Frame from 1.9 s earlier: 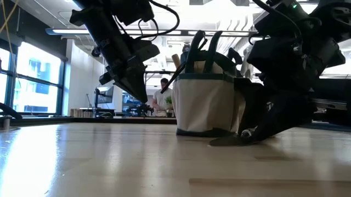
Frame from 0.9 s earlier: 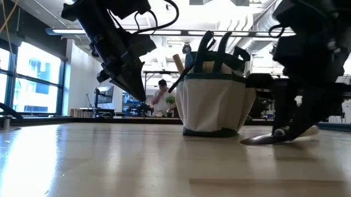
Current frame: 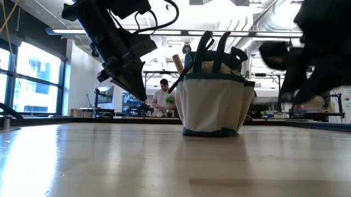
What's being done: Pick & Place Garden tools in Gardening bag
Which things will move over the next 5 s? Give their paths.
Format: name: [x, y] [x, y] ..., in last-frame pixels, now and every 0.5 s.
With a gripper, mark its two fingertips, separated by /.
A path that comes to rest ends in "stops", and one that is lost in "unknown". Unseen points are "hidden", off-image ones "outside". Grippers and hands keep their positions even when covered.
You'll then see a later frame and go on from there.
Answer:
wooden-handled garden trowel: [290, 102] [326, 8] hidden hidden [326, 2] [318, 0] hidden hidden hidden hidden hidden
robot's left gripper: [146, 91]/[146, 91] [144, 92]/[144, 92] [132, 88]/[132, 88] [131, 81]/[131, 81] [158, 47]/[158, 47] outside outside outside outside outside outside
robot's right gripper: [288, 104]/[281, 102] [316, 2]/[308, 5] outside outside outside outside outside outside outside outside outside

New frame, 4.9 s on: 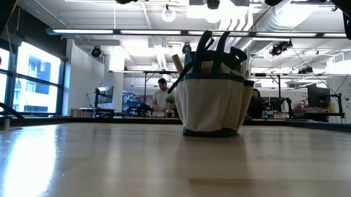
wooden-handled garden trowel: hidden hidden hidden hidden [273, 4] [274, 7] [273, 8] [270, 9] [274, 5] [285, 4] [284, 6]
canvas gardening bag with green trim: [214, 93] [214, 93] [214, 93] [214, 93] [214, 93] [214, 93] [214, 93] [214, 93] [214, 93] [211, 93] [207, 92]
robot's left gripper: outside outside outside outside outside outside [284, 3]/outside [282, 4]/outside [259, 29]/[274, 20] [215, 37]/[222, 30] [175, 42]/[174, 37]

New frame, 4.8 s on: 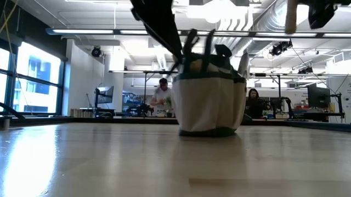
wooden-handled garden trowel: [292, 5] [271, 6] [261, 8] [254, 10] [235, 15] [229, 22] [220, 30] [217, 37] [217, 46] [213, 59] [213, 60]
canvas gardening bag with green trim: [208, 92] [204, 92] [203, 91] [203, 91] [203, 91] [203, 91] [202, 91] stops
robot's left gripper: [182, 45]/[183, 40] [189, 25]/[193, 20] outside outside outside outside [101, 14]/[102, 12] [101, 14]/[102, 12] [103, 13]/[103, 11] [103, 13]/[103, 11] [99, 30]/[100, 31]
robot's right gripper: outside outside/[254, 3] outside outside/[243, 3] [224, 7]/[223, 11] [218, 19]/[218, 23] [208, 24]/[208, 27] [206, 32]/[207, 34] [206, 44]/[207, 46] [203, 62]/[204, 64] [203, 63]/[204, 65]

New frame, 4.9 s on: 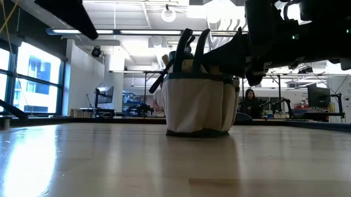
wooden-handled garden trowel: [213, 59] [213, 63] [214, 66] [214, 67] [214, 65] [214, 63] [215, 61] [216, 60] [216, 59] [216, 57] [216, 56]
robot's left gripper: [100, 25]/[100, 25] [99, 33]/[99, 34] stops
robot's right gripper: [203, 63]/[204, 65] [203, 65]/[204, 67] [204, 72]/[205, 74] [204, 71]/[205, 74] [203, 66]/[204, 70] [201, 60]/[204, 67] [202, 43]/[204, 54] [204, 63]/[207, 72] [203, 56]/[205, 63] [206, 55]/[208, 62] [213, 53]/[215, 58]

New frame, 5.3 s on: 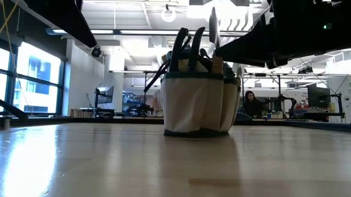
wooden-handled garden trowel: [217, 55] [217, 55] [217, 55] [217, 55] [217, 58] [217, 64] stops
robot's left gripper: [98, 34]/[98, 34] [99, 34]/[98, 33] [99, 34]/[99, 33] [99, 34]/[99, 33] [102, 32]/[102, 32] [102, 32]/[102, 32] [102, 32]/[102, 31] [102, 31]/[102, 32] [112, 14]/[111, 14] outside outside
robot's right gripper: [218, 53]/[221, 56] [232, 44]/[236, 44] outside outside [214, 6]/[214, 6] [213, 23]/[213, 23] [216, 10]/[216, 11] outside outside outside outside

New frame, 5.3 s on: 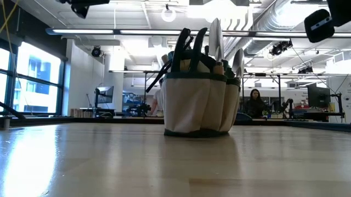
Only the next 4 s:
robot's left gripper: outside outside [91, 5]/[91, 5] [80, 21]/[80, 21] [70, 20]/[70, 20] [65, 23]/[65, 23] [70, 25]/[70, 25] stops
robot's right gripper: outside [332, 5]/[332, 5] [323, 17]/[323, 17] [315, 23]/[315, 23] [315, 26]/[315, 26] [315, 27]/[315, 27] stops

